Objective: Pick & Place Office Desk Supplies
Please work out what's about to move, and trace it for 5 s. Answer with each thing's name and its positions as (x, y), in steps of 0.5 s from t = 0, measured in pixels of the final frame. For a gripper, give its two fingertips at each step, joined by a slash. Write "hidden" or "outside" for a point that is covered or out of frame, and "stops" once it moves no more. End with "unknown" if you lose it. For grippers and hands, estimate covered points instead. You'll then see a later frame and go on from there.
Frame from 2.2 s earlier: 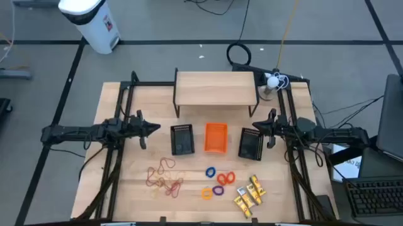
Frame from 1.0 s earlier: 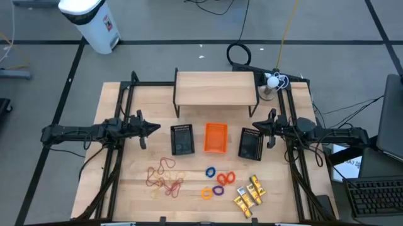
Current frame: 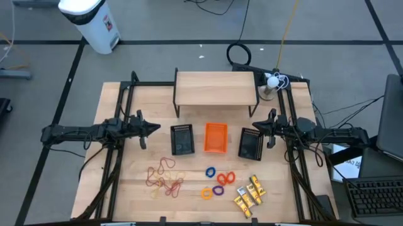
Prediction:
robot's left gripper: (160, 126)/(160, 127) (160, 124)/(160, 125) (161, 126)/(161, 126) (162, 124)/(162, 124) (163, 122)/(163, 122) (163, 128)/(163, 128) (164, 137)/(164, 138) (157, 149)/(158, 152) (160, 153)/(162, 161) (162, 155)/(163, 162) (163, 159)/(163, 159)

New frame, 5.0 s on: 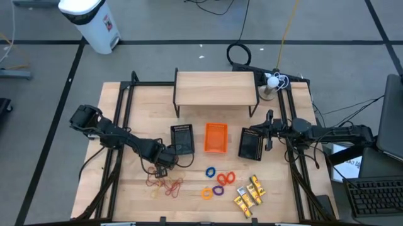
red rubber band: hidden hidden hidden (168, 153) (170, 154) (171, 154) hidden hidden (161, 148) (174, 138) (180, 137)
robot's left gripper: (163, 159)/(163, 159) (161, 154)/(161, 154) (162, 136)/(162, 136) (163, 138)/(163, 138) (162, 144)/(163, 152) (163, 143)/(164, 150) (162, 147)/(162, 147) (157, 143)/(157, 143) (155, 139)/(155, 139) (166, 130)/(166, 130) (178, 134)/(178, 134)

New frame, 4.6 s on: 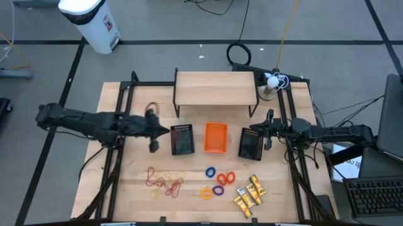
red rubber band: (176, 136) (181, 137) (184, 139) stops
robot's left gripper: (170, 130)/(170, 130) (178, 135)/(178, 135) (179, 135)/(180, 140) (178, 127)/(179, 135) (171, 121)/(171, 121) (167, 123)/(167, 123) (164, 124)/(164, 124) stops
robot's right gripper: (250, 127)/(250, 127) (250, 127)/(250, 127) (250, 127)/(250, 127) (250, 128)/(250, 127) (249, 128)/(249, 127) (249, 128)/(249, 127) (249, 128)/(249, 127) (248, 129)/(248, 129) (239, 140)/(239, 139) (231, 162)/(230, 153) (228, 176)/(226, 166)

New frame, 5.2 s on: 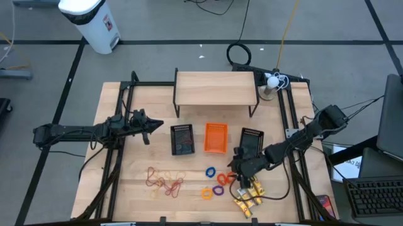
red hair tie: (230, 178) (230, 178) (230, 178) (229, 177) (228, 177) (242, 164) (252, 150) (246, 144) (223, 141) (216, 138) (214, 137)
robot's right gripper: (227, 176)/(226, 167) (227, 175)/(226, 167) (226, 175)/(225, 168) (225, 172)/(225, 172) (226, 174)/(226, 173) (246, 157)/(246, 157) (258, 144)/(258, 144) (247, 143)/(247, 143) (218, 135)/(218, 135) (214, 133)/(214, 133) (217, 133)/(217, 128)

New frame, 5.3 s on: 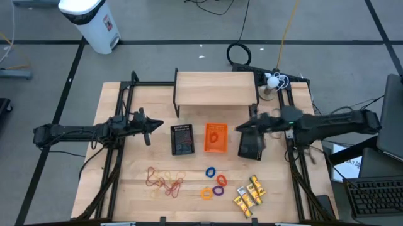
robot's right gripper: (237, 127)/(237, 127) (259, 127)/(259, 127) (259, 131)/(259, 131) (255, 131)/(255, 131) (255, 129)/(255, 128) (256, 135)/(255, 132) (247, 146)/(247, 142) (256, 168)/(256, 167) (258, 182)/(262, 173) (257, 187)/(261, 176) (263, 180)/(267, 170)

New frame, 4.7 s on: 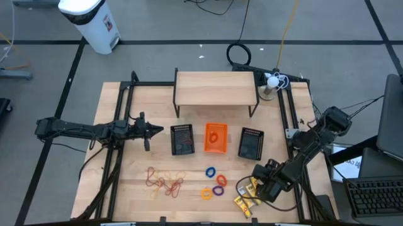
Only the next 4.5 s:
yellow snack packet: (258, 185) (263, 182) (262, 183) (262, 183) (259, 183) (254, 182) (250, 180) (258, 159) (252, 149) (247, 136)
robot's right gripper: (258, 185)/(263, 175) (262, 184)/(265, 173) (263, 190)/(267, 180) (263, 188)/(268, 178) (261, 186)/(262, 181) (254, 186)/(254, 182) (251, 182)/(249, 178) (258, 161)/(257, 158) (252, 150)/(251, 146) (248, 138)/(249, 136)

